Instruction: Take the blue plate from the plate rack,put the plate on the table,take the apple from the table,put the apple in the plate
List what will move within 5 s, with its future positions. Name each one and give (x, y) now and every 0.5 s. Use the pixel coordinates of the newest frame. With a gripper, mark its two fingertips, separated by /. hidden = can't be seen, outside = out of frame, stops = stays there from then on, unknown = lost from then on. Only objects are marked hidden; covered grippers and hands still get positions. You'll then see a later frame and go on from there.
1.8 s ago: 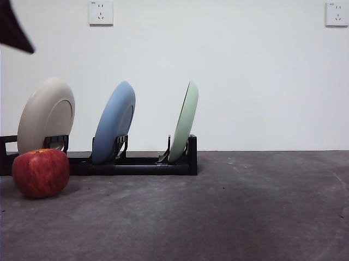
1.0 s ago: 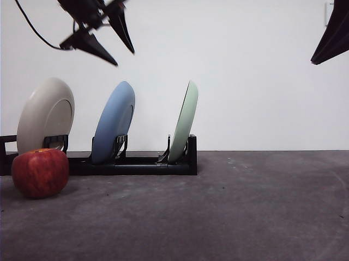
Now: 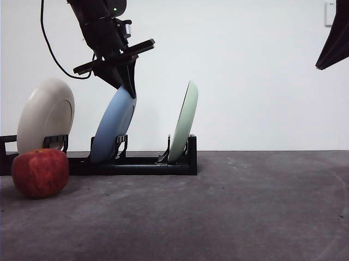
blue plate: (113, 123) (112, 85) (126, 32) (136, 3) (144, 55) (156, 167) (148, 187) (146, 198) (145, 206) stops
left gripper: (130, 98)/(135, 98) (128, 58)/(132, 59) outside outside outside (179, 171)/(181, 177) (169, 196)/(170, 202) (158, 107)/(146, 117) (150, 41)/(129, 52) outside outside
right gripper: (316, 66)/(320, 70) (325, 72)/(328, 75) (329, 75)/(333, 78) (332, 77)/(336, 80) (330, 76)/(335, 79) (329, 75)/(333, 78) (328, 74)/(333, 78) (293, 48)/(323, 72) (236, 32)/(286, 71) (119, 49)/(179, 86) (42, 84)/(107, 110)

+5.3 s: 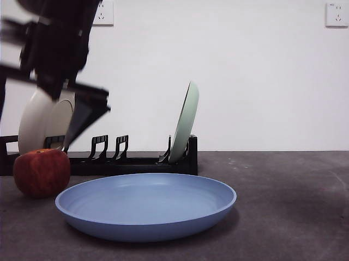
red apple: (41, 173) (40, 173) (42, 173) (59, 133) (97, 141) (138, 162) (143, 175) (137, 185) stops
right gripper: (0, 136)/(65, 147) (3, 163)/(72, 156) (12, 190)/(69, 182) (30, 153)/(84, 150) (68, 165)/(124, 156) (108, 190)/(167, 174) (113, 202)/(169, 190) (98, 178)/(167, 168) outside outside outside

